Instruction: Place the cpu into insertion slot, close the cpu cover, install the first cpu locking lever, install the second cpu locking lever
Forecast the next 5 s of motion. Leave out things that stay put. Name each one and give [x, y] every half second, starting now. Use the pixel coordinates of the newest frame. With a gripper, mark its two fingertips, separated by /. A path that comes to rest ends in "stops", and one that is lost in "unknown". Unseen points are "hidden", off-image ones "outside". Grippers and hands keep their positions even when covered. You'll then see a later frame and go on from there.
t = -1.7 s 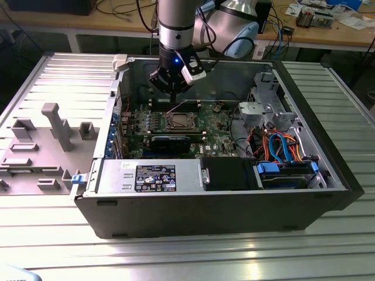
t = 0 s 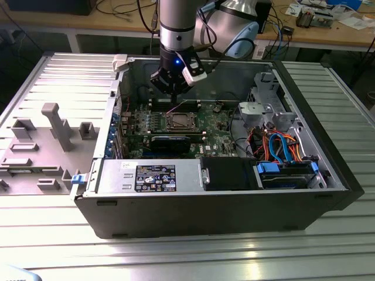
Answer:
gripper: [174, 104]/[173, 104] [174, 104]/[174, 104] [174, 105]/[174, 105] [174, 106]/[174, 106] [174, 105]/[174, 105] [175, 106]/[174, 106] [176, 107]/[176, 108] [178, 109]/[178, 109] [179, 110]/[178, 110] [174, 109]/[174, 109] [170, 109]/[169, 109]

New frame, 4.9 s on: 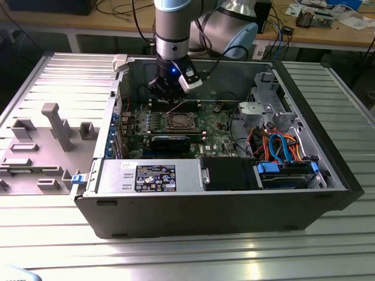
gripper: [170, 109]/[170, 109] [168, 109]/[168, 109] [168, 110]/[168, 110] [169, 110]/[169, 110] [171, 111]/[171, 111] [174, 111]/[174, 111] [176, 112]/[176, 112] [179, 113]/[179, 113] [181, 114]/[181, 114] [185, 113]/[185, 113] [186, 112]/[186, 112]

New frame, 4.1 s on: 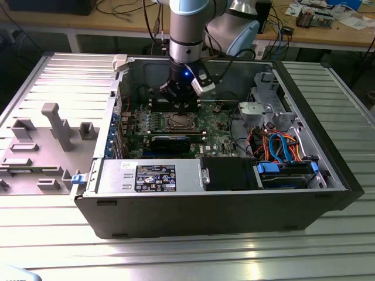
gripper: [182, 114]/[181, 114] [186, 112]/[185, 112] [186, 112]/[186, 112] [187, 111]/[186, 111] [187, 112]/[187, 112] [187, 115]/[187, 115] [187, 119]/[187, 119] [188, 121]/[188, 121] [188, 118]/[188, 118] [189, 115]/[188, 115] [189, 115]/[188, 115]

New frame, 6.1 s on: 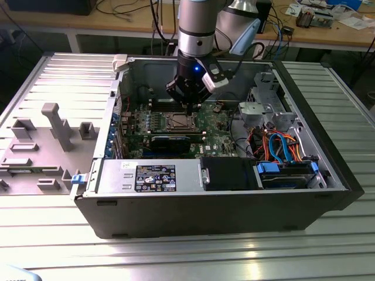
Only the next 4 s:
gripper: [189, 115]/[189, 115] [189, 119]/[189, 119] [189, 122]/[189, 122] [189, 124]/[189, 124] [185, 126]/[185, 126] [178, 127]/[178, 127] [171, 128]/[171, 128] [167, 130]/[167, 130] [166, 130]/[166, 130]

